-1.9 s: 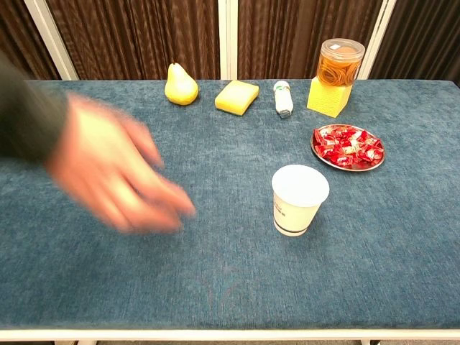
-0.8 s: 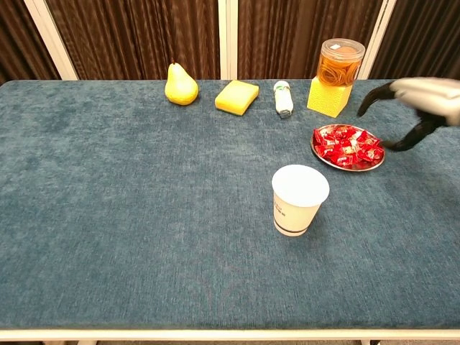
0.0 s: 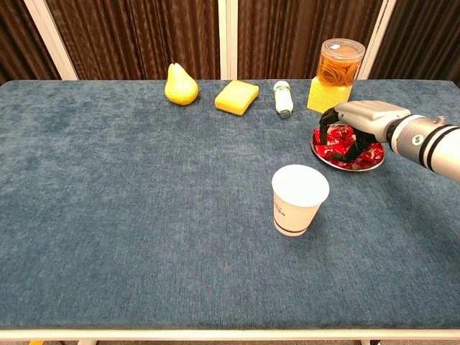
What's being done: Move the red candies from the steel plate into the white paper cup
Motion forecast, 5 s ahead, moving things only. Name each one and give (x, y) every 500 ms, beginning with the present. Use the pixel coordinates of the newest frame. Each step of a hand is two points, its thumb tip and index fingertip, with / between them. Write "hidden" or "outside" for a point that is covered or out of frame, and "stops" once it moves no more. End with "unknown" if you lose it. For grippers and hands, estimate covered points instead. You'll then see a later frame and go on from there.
red wrapped candy: (327, 151) (328, 145) (319, 146) hidden hidden hidden hidden hidden hidden hidden hidden
red wrapped candy: (345, 160) (347, 162) (347, 162) (347, 162) (347, 162) (348, 163) (350, 163) (349, 156) (322, 140) (301, 172) (290, 200)
right robot hand: (335, 156)/(323, 143) (335, 149)/(328, 136) (329, 151)/(317, 136) (313, 172)/(290, 154) (360, 150)/(336, 129) (370, 163)/(351, 147) (361, 166)/(347, 154) (358, 160)/(348, 151) (333, 143)/(319, 134) (320, 159)/(292, 134) (336, 158)/(306, 129)

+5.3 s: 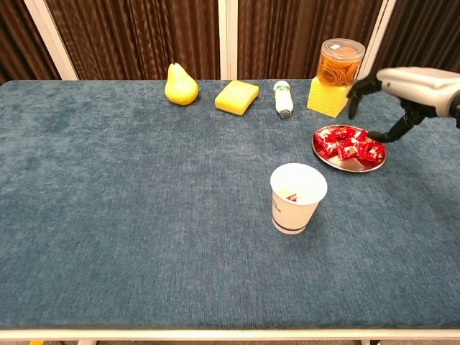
red wrapped candy: (349, 151) (349, 151) (350, 150) (341, 138) (315, 141) (289, 181) (282, 192) stops
red wrapped candy: (331, 147) (331, 147) (331, 147) (331, 147) (331, 147) (331, 147) (331, 147) (331, 147) (330, 148) (330, 150) (323, 137)
right robot hand: (368, 134)/(351, 118) (365, 153)/(350, 137) (356, 156)/(345, 142) (347, 143)/(338, 131) (322, 145)/(311, 132) (306, 170)/(286, 156) (328, 145)/(303, 123) (344, 143)/(330, 130) (341, 152)/(329, 139) (338, 154)/(330, 142) (331, 139)/(322, 128)

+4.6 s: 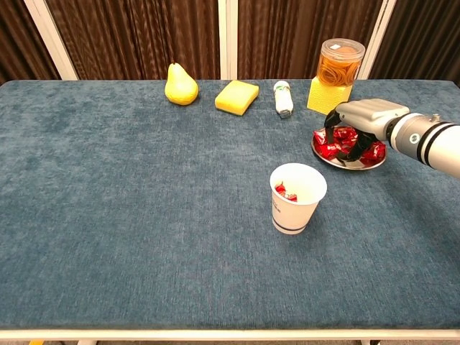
red wrapped candy: (330, 151) (321, 134) (304, 159) (298, 183) (303, 195) stops
red wrapped candy: (323, 137) (326, 139) (326, 139) (326, 139) (326, 139) (326, 139) (326, 139) (326, 144) (315, 132) (306, 128) (295, 170)
red wrapped candy: (343, 133) (343, 134) hidden hidden (343, 134) (343, 134) (343, 134) (338, 136) (330, 139) (324, 142) (324, 142)
right robot hand: (338, 155)/(330, 142) (329, 135)/(321, 124) (313, 161)/(299, 150) (308, 158)/(290, 146) (328, 129)/(312, 117) (343, 129)/(333, 122) (339, 142)/(328, 132) (334, 149)/(323, 135) (323, 139)/(311, 126) (315, 136)/(300, 123) (305, 173)/(282, 159)

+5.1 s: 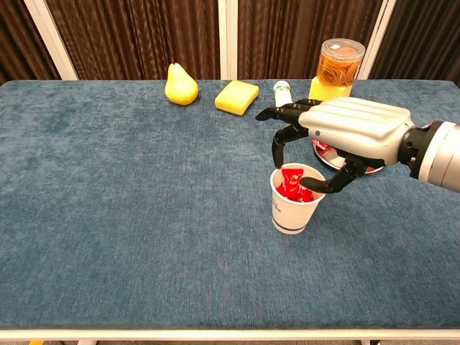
red wrapped candy: (324, 142) (324, 142) (324, 142) (325, 144) (328, 143) (313, 135) (298, 159) (294, 185) (293, 193) stops
right robot hand: (302, 181)/(278, 167) (341, 128)/(318, 109) (337, 141)/(321, 125) (334, 150)/(322, 136) (333, 149)/(323, 137) (319, 141)/(307, 129) (308, 163)/(293, 151) (325, 163)/(298, 147) (363, 143)/(335, 125) (390, 147)/(374, 134) (383, 155)/(368, 142)

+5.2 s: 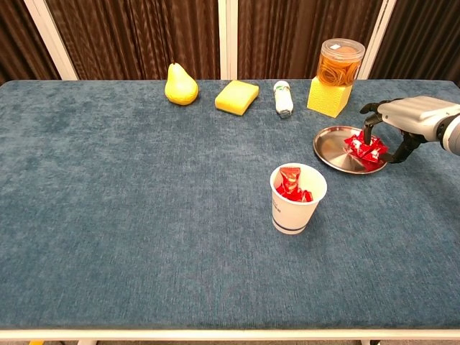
red wrapped candy: (374, 153) (373, 152) (370, 142) (329, 134) (303, 174) (286, 186) stops
red wrapped candy: (358, 145) (354, 145) (351, 144) (351, 145) (351, 145) (351, 145) (351, 145) (351, 145) (351, 145) (350, 144) (347, 133)
right robot hand: (380, 156)/(367, 143) (376, 158)/(364, 147) (373, 148)/(364, 138) (334, 143)/(320, 131) (313, 175)/(294, 162) (333, 152)/(302, 131) (379, 137)/(362, 122) (366, 146)/(351, 133) (358, 148)/(345, 136) (356, 149)/(345, 138) (350, 139)/(341, 129)

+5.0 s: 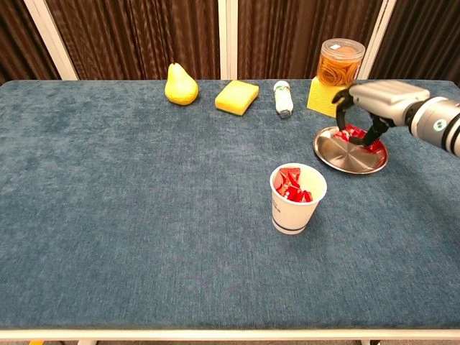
red wrapped candy: (347, 133) (309, 139) (309, 174) (302, 187) stops
red wrapped candy: (368, 142) (368, 142) hidden hidden (368, 142) (367, 142) (366, 142) (365, 142) (362, 145) (356, 136) (331, 127)
right robot hand: (350, 139)/(341, 129) (317, 147)/(301, 135) (317, 178)/(298, 167) (321, 167)/(292, 153) (371, 134)/(345, 117) (390, 134)/(378, 122) (374, 148)/(364, 135) (374, 148)/(364, 135) (368, 149)/(360, 139) (362, 142)/(355, 131) (341, 133)/(329, 118)

